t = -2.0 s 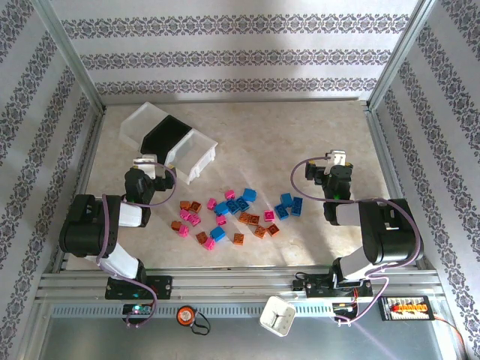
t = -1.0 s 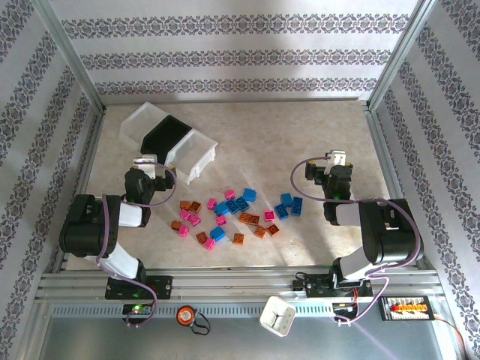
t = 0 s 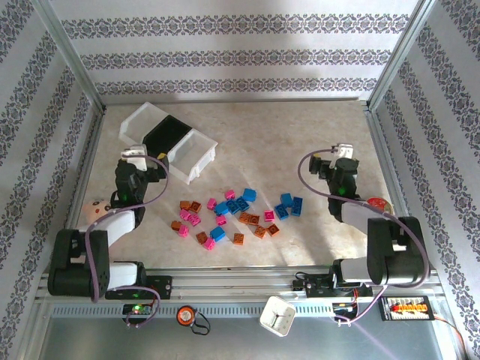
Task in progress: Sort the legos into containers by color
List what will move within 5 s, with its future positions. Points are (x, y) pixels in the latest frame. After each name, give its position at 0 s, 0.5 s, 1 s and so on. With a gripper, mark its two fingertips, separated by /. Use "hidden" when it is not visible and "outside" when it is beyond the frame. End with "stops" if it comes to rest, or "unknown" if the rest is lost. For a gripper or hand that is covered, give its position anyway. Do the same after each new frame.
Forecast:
white and black three-compartment bin: (168, 142) (168, 142) (168, 142) (168, 142) (171, 143) (172, 145) (192, 150) (222, 156) (229, 153) stops
robot's left gripper: (135, 156)/(161, 155) (124, 155)/(143, 141) (151, 133)/(167, 126) (171, 145)/(188, 146) (177, 143)/(192, 145) (177, 144)/(188, 146) (207, 148)/(211, 149) (237, 153)/(240, 152) (246, 146)/(248, 145) (237, 147)/(254, 145) (199, 166)/(224, 163)
robot's right gripper: (318, 156)/(344, 159) (311, 143)/(332, 154) (298, 147)/(323, 154) (292, 155)/(317, 159) (288, 160)/(313, 161) (287, 160)/(313, 161) (288, 158)/(310, 161) (283, 162)/(307, 167) (288, 158)/(314, 162) (282, 160)/(306, 164) (244, 187)/(265, 190)

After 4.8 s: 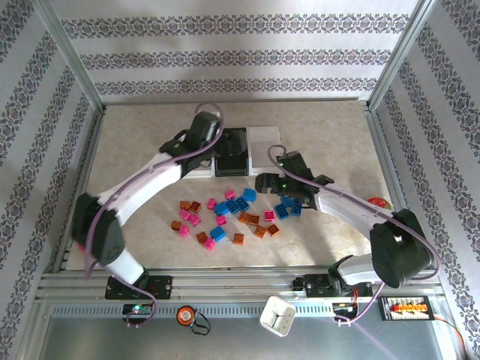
blue lego brick: (249, 195) (248, 196) (247, 197) hidden hidden (264, 160) (264, 160) hidden hidden hidden (264, 160)
orange lego brick: (185, 205) (185, 205) (185, 205) (185, 205) hidden (185, 205) hidden hidden hidden hidden (194, 158)
robot's left gripper: (216, 143)/(242, 141) (184, 183)/(209, 181) (171, 183)/(197, 179) (169, 183)/(195, 179) (163, 194)/(190, 188) (163, 210)/(180, 203) (172, 207)/(189, 201) (178, 204)/(192, 202) (181, 197)/(188, 196) (191, 151)/(198, 149) (184, 142)/(205, 138)
robot's right gripper: (260, 183)/(282, 185) (241, 185)/(258, 190) (241, 192)/(254, 195) (247, 180)/(257, 181) (260, 141)/(270, 142) (253, 143)/(271, 144) (253, 156)/(271, 157) (255, 156)/(272, 157) (256, 156)/(274, 158) (265, 169)/(282, 171) (269, 182)/(288, 183)

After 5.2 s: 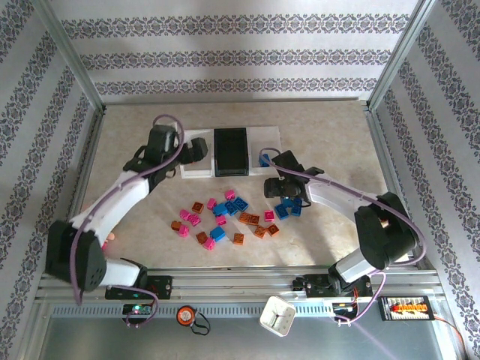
blue lego brick: (287, 200) (285, 201) hidden (266, 144) (266, 145) (265, 146) (265, 146) (265, 146) (265, 146) hidden hidden
robot's left gripper: (178, 151)/(203, 145) (173, 182)/(196, 176) (173, 183)/(196, 176) (170, 192)/(193, 186) (167, 198)/(190, 191) (166, 199)/(189, 192) (165, 204)/(187, 195) (165, 207)/(187, 199) stops
robot's right gripper: (270, 190)/(288, 190) (278, 197)/(289, 196) (274, 172)/(281, 171) (265, 140)/(271, 140) (255, 145)/(273, 144) (231, 191)/(248, 184) (228, 195)/(245, 190) (225, 192)/(240, 187) (226, 195)/(234, 192) (224, 158)/(231, 156) (225, 145)/(235, 143)

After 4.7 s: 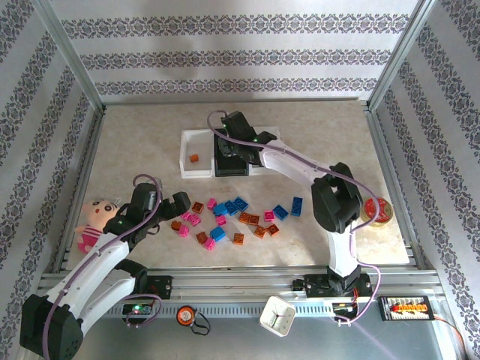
long blue lego brick: (296, 206) (296, 206) (296, 206) (296, 206) (296, 206) hidden hidden (253, 146) stops
robot's left gripper: (163, 208)/(186, 200) (163, 208)/(185, 199) (163, 208)/(186, 199) (165, 209)/(187, 200) (166, 210)/(187, 200) (165, 209)/(187, 200) (163, 211)/(185, 201) (165, 217)/(183, 209) (168, 226)/(186, 222) (174, 224)/(186, 221) (176, 220)/(185, 218)
robot's right gripper: (225, 143)/(231, 142) (223, 143)/(236, 141) (248, 166)/(265, 164) (286, 192)/(303, 196) (293, 199)/(303, 202) (285, 189)/(291, 190) (260, 141)/(267, 141) (257, 144)/(272, 144) (260, 154)/(275, 155) stops

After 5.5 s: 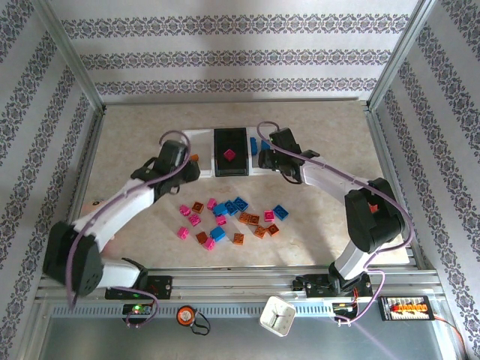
pink lego brick: (182, 233) (182, 233) (182, 233) hidden hidden hidden hidden (233, 145) stops
robot's left gripper: (186, 171)/(194, 169) (189, 153)/(199, 151) (184, 173)/(202, 170) (178, 232)/(193, 230) (183, 234)/(188, 234) (207, 191)/(212, 191) (232, 141)/(237, 141) (227, 141)/(241, 140) (197, 197)/(211, 195) (178, 212)/(192, 208) (181, 208)/(190, 205)
robot's right gripper: (264, 159)/(279, 160) (266, 169)/(281, 170) (265, 170)/(281, 171) (264, 173)/(279, 174) (263, 173)/(279, 174) (263, 173)/(279, 174) (266, 177)/(282, 178) (267, 177)/(284, 178) (268, 181)/(284, 182) stops

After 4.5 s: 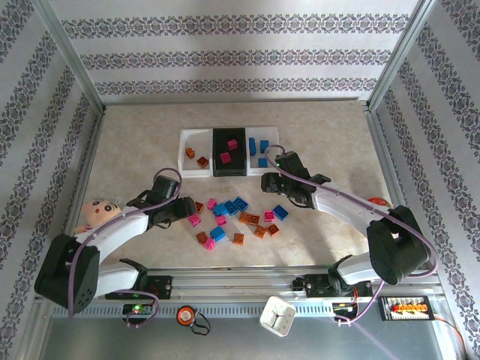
pink lego brick: hidden hidden hidden (185, 205) hidden hidden (234, 151) stops
blue lego brick: (241, 204) (241, 204) (241, 204) (241, 204) (241, 204) hidden hidden hidden (253, 202) hidden hidden
robot's left gripper: (178, 213)/(192, 208) (180, 208)/(190, 205) (183, 202)/(188, 201) (199, 175)/(204, 174) (227, 142)/(232, 141) (222, 141)/(243, 141) (190, 190)/(214, 189) (177, 201)/(201, 198) (176, 203)/(200, 200) (174, 205)/(199, 201) (174, 209)/(197, 205)
robot's right gripper: (266, 182)/(282, 183) (268, 184)/(284, 185) (268, 184)/(284, 186) (270, 183)/(286, 184) (271, 184)/(287, 186) (269, 188)/(285, 189) (238, 203)/(252, 198) (241, 200)/(249, 198) (245, 200)/(261, 195) (252, 200)/(259, 198) (256, 151)/(263, 151)

